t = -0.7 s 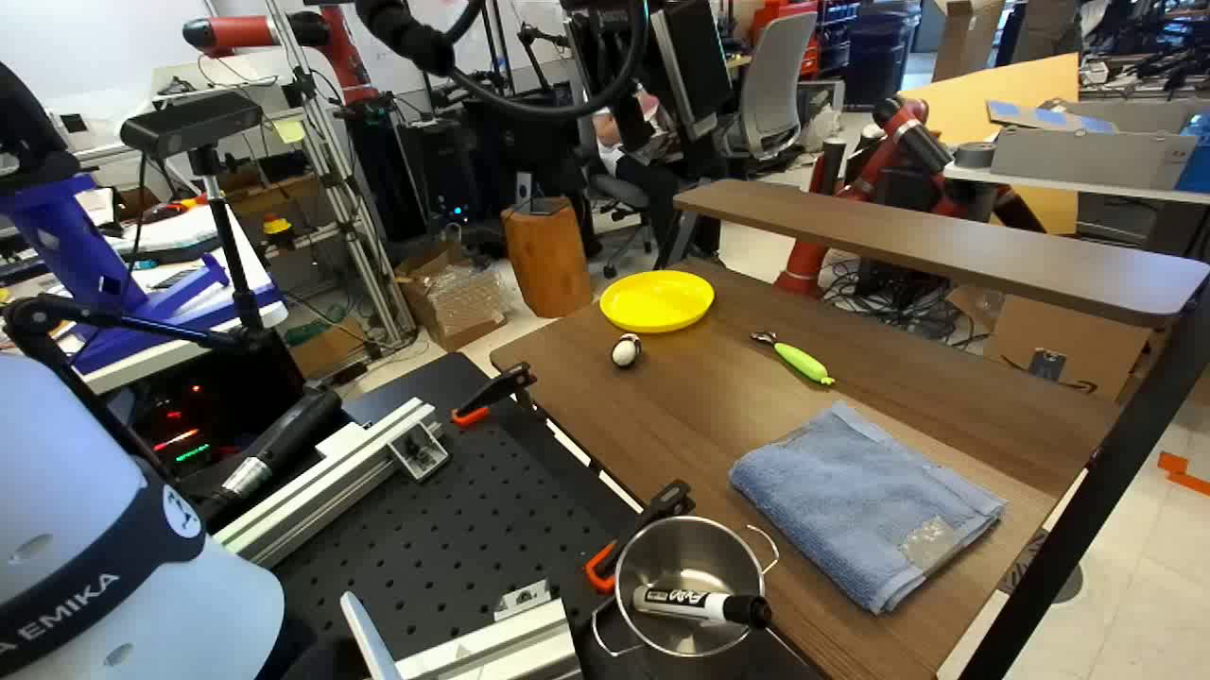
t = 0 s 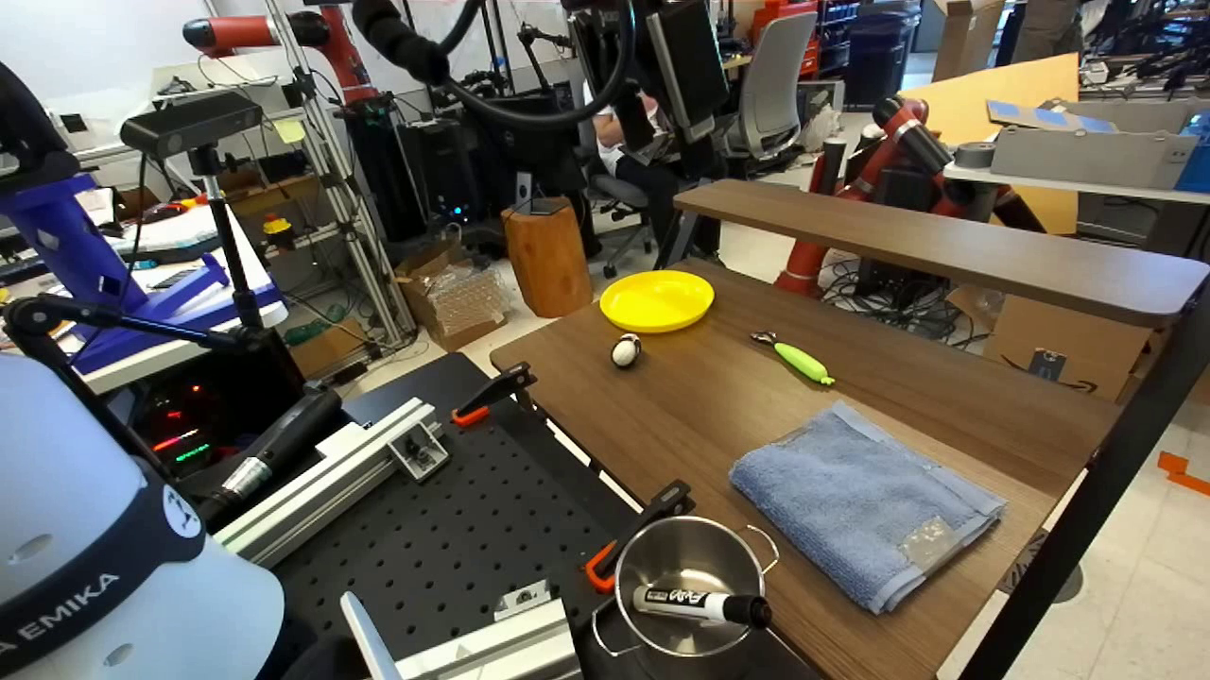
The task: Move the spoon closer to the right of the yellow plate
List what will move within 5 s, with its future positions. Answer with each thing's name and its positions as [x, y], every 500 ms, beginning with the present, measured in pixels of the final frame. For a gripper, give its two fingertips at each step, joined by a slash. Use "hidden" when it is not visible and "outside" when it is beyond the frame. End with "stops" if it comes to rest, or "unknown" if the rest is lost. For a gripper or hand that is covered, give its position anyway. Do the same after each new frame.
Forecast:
gripper: [704, 169]/[647, 147] [704, 169]/[647, 147] [720, 173]/[654, 161] [804, 172]/[718, 184] [854, 229]/[762, 249] [884, 275]/[799, 301] [857, 318]/[791, 347] [842, 336]/[788, 364] [832, 354]/[787, 379] [826, 361]/[809, 371] [824, 362]/[813, 369]

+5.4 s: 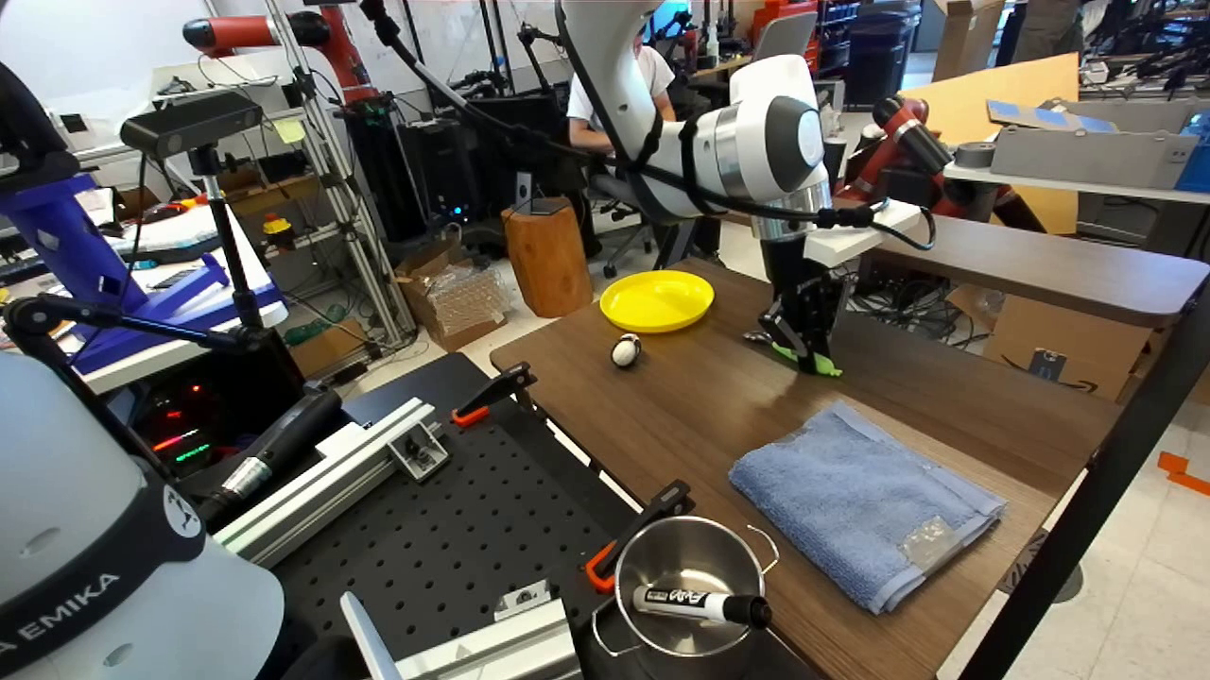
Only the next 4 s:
green-handled spoon: [794, 355] [784, 340] [759, 336] [732, 341] [725, 334] [722, 333] [705, 344] stops
gripper: [822, 362]/[810, 369] [811, 346]/[798, 353] [783, 351]/[764, 354] [728, 364]/[709, 361] [727, 354]/[709, 347] [712, 356]/[700, 347] [695, 360]/[685, 352] [690, 361]/[681, 353] [697, 366]/[672, 342]

